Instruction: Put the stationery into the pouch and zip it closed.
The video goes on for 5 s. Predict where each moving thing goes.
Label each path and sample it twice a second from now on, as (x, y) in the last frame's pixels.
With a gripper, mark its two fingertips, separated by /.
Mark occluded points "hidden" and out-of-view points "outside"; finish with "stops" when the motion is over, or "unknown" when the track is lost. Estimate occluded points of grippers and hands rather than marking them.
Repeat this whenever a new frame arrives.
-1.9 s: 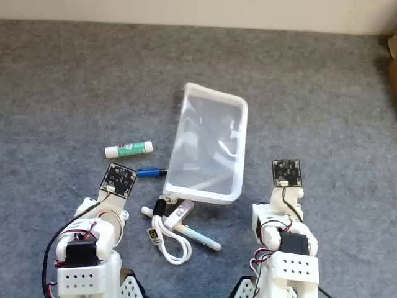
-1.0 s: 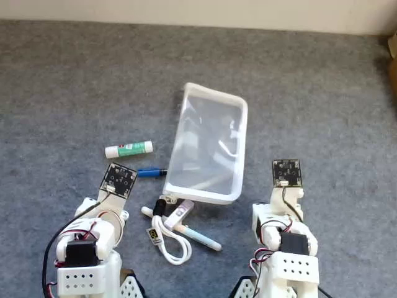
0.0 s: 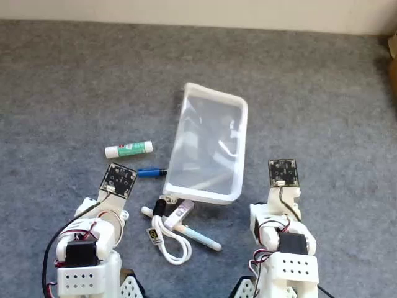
right gripper: (265, 213)/(272, 213) (264, 185)/(270, 186) (243, 182)/(249, 182) (223, 179)/(229, 178) (202, 178)/(208, 176) (173, 198)/(185, 194) (161, 212)/(177, 206) (161, 214)/(173, 209) (160, 216)/(169, 213) (169, 217)/(176, 213) (185, 212)/(192, 208)

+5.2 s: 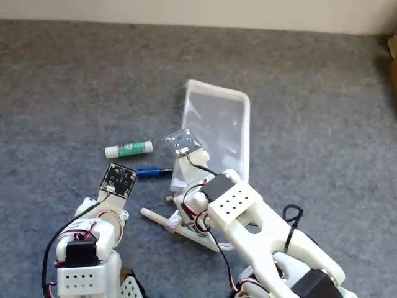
translucent white zipper pouch: (213, 140) (213, 140) (215, 135) (217, 131) (219, 126) (222, 124) (224, 126) (225, 128) (223, 132) (221, 135) (218, 133)
left gripper: (109, 212)/(114, 215) (109, 212)/(114, 215) (109, 210)/(114, 212) (109, 207)/(114, 210) (108, 189)/(114, 191) (116, 162)/(127, 168) (134, 158)/(159, 171) (150, 156)/(185, 174) (153, 158)/(186, 178) (155, 161)/(187, 181) (159, 160)/(182, 174)
right gripper: (190, 209)/(197, 206) (192, 207)/(198, 202) (194, 198)/(200, 194) (196, 190)/(202, 185) (196, 181)/(202, 176) (195, 176)/(201, 171) (197, 177)/(204, 172) (199, 179)/(205, 174) (196, 184)/(203, 179) (194, 189)/(200, 184) (194, 196)/(201, 191)

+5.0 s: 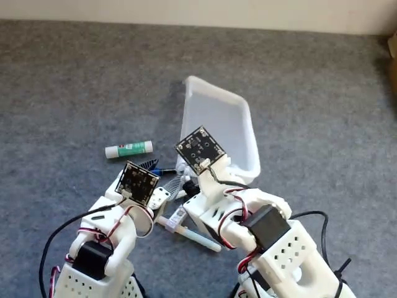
translucent white zipper pouch: (218, 133) (216, 133) (220, 135) (218, 137) (216, 138) (212, 140) (208, 142) (208, 142) (208, 141) (214, 141) (218, 141)
left gripper: (159, 160)/(182, 174) (162, 161)/(183, 169) (158, 159)/(185, 179) (160, 160)/(182, 178) (164, 162)/(174, 169) (161, 161)/(168, 167) (159, 160)/(163, 165) (159, 160)/(163, 165) (159, 160)/(163, 165) (156, 159)/(172, 168) (155, 159)/(178, 172)
right gripper: (194, 196)/(201, 191) (197, 202)/(203, 197) (192, 209)/(199, 203) (192, 215)/(198, 209) (195, 218)/(202, 212) (209, 209)/(216, 204) (223, 200)/(230, 196) (239, 198)/(246, 194) (253, 194)/(260, 191) (254, 191)/(261, 187) (251, 189)/(258, 185)

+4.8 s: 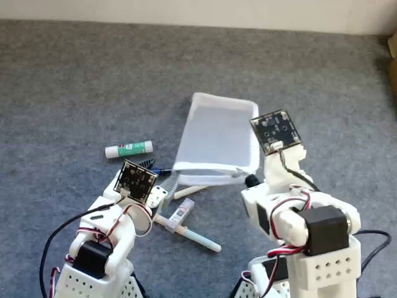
translucent white zipper pouch: (218, 140) (217, 142) (215, 143) (209, 147) (193, 156) (174, 148) (162, 139) (160, 133) (159, 124) (158, 114) (156, 110)
left gripper: (155, 159)/(177, 171) (155, 160)/(179, 173) (154, 161)/(180, 175) (151, 160)/(173, 173) (145, 156)/(154, 165) (126, 149)/(130, 155) (114, 139)/(118, 144) (113, 130)/(117, 134) (113, 121)/(117, 125) (112, 112)/(117, 115) (111, 113)/(115, 114)
right gripper: (254, 189)/(261, 185) (247, 190)/(254, 185) (239, 192)/(247, 186) (230, 198)/(239, 191) (220, 210)/(230, 203) (218, 210)/(232, 201) (227, 191)/(243, 183) (230, 178)/(247, 173) (228, 174)/(246, 172) (226, 171)/(245, 171) (225, 170)/(243, 174)

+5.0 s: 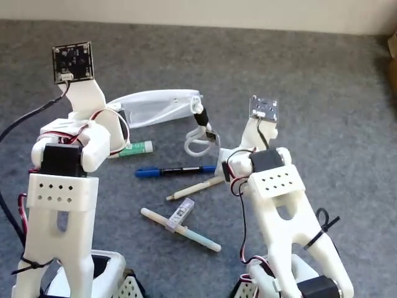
beige pen: (205, 184) (205, 184) (205, 184) (206, 185) (207, 186) (207, 185) (209, 187) (215, 184) (220, 182) (224, 178) (212, 166)
eraser in lilac sleeve: (180, 215) (180, 215) (180, 215) (180, 215) (180, 215) (180, 215) (181, 216) (185, 217) (189, 219) (193, 221) (194, 220)
right gripper: (225, 169)/(243, 174) (224, 171)/(239, 179) (223, 173)/(236, 184) (223, 173)/(233, 184) (224, 174)/(231, 183) (232, 172)/(237, 179) (234, 172)/(239, 180) (236, 165)/(242, 171) (239, 158)/(245, 163) (240, 150)/(248, 154) (230, 138)/(238, 141)

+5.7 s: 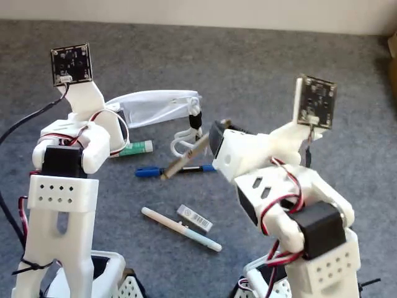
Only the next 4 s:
beige pen: (195, 150) (194, 116) (174, 117) (171, 108) (168, 99) (164, 94) (159, 105) (154, 104) (149, 112)
right gripper: (216, 122)/(226, 124) (210, 95)/(225, 93) (176, 100)/(189, 93) (171, 93)/(186, 86) (167, 87)/(183, 78) (162, 83)/(178, 74) (156, 92)/(169, 85) (151, 93)/(164, 86) (143, 104)/(154, 97)

